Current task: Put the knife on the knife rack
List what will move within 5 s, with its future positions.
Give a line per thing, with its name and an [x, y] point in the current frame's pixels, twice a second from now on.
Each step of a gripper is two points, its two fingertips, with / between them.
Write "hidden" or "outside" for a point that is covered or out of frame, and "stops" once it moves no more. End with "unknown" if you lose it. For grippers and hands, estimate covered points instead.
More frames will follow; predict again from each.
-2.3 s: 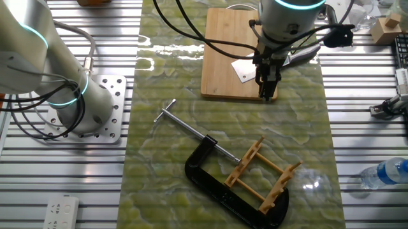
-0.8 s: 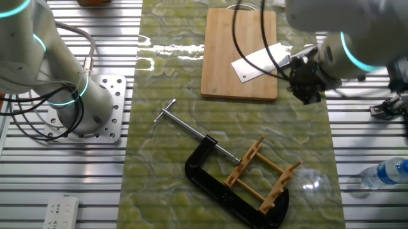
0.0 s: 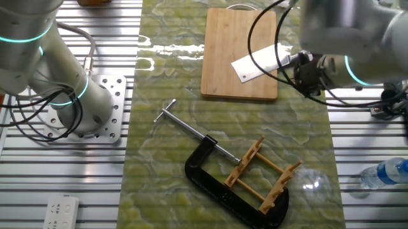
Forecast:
gripper: [293, 80]/[293, 80] [295, 79]/[295, 79] [293, 79]/[293, 79] [293, 79]/[293, 79] [293, 79]/[293, 79] [293, 75]/[293, 75] [295, 63]/[295, 63] [294, 66]/[294, 66] [293, 68]/[293, 68] stops

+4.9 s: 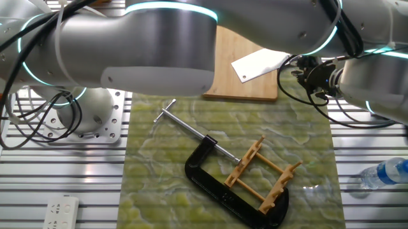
gripper: [292, 67]/[292, 69] [290, 65]/[291, 71] [289, 64]/[290, 70] [289, 63]/[289, 69] [288, 59]/[288, 70] [288, 58]/[288, 69] stops

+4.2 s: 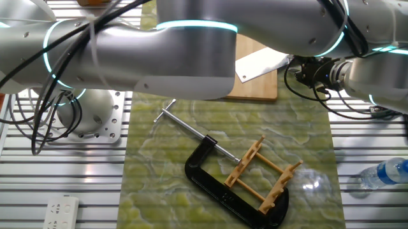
steel cleaver knife: [274, 62] [274, 61] [274, 61] [274, 61] [273, 59] [272, 57] [272, 55] [273, 54] [272, 52] stops
gripper: [287, 58]/[288, 69] [286, 56]/[287, 68] [286, 55]/[287, 67] [283, 53]/[284, 65] [281, 53]/[282, 64] [281, 56]/[281, 62] [281, 57]/[281, 59] [283, 55]/[283, 57] [283, 51]/[283, 52] [283, 49]/[283, 49] [282, 48]/[282, 48]

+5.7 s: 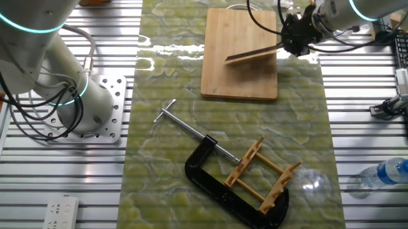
steel cleaver knife: [270, 48] [269, 47] [268, 45] [268, 44] [267, 46] [266, 49] [266, 53] [262, 56] [259, 53] [260, 49] [258, 50]
gripper: [277, 46]/[277, 46] [275, 43]/[275, 43] [274, 42]/[274, 42] [275, 40]/[275, 40] [274, 41]/[274, 41] [273, 44]/[273, 44] [272, 47]/[272, 47] [266, 49]/[266, 50] [263, 42]/[264, 42] stops

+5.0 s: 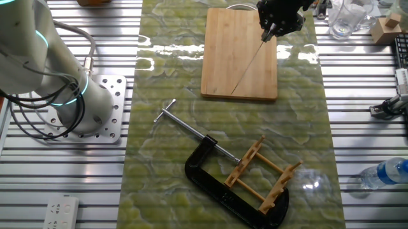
steel cleaver knife: [258, 50] [260, 54] [265, 70] [270, 85] [272, 93] [272, 92] [270, 92] [272, 96] [274, 107] [276, 120] [277, 130]
gripper: [264, 41]/[265, 41] [266, 45]/[266, 46] [271, 62]/[271, 62] [273, 74]/[274, 74] [275, 77]/[276, 77] [275, 77]/[276, 77] [276, 77]/[276, 77] [277, 82]/[277, 82] [278, 93]/[278, 93] [278, 106]/[278, 106] [274, 118]/[274, 118]

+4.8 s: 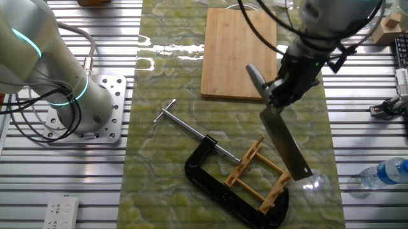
steel cleaver knife: [277, 127] [276, 134] [272, 139] [270, 140] [268, 143] [265, 145] [263, 144] [261, 145] [261, 148] [260, 150] [260, 153]
gripper: [277, 114]/[277, 114] [273, 122]/[274, 122] [269, 126]/[270, 126] [267, 130]/[267, 129] [264, 132]/[264, 132] [261, 134]/[261, 134] [260, 134]/[260, 133] [258, 135]/[258, 135] [257, 138]/[258, 138] [255, 142]/[255, 142] [254, 146]/[254, 145]

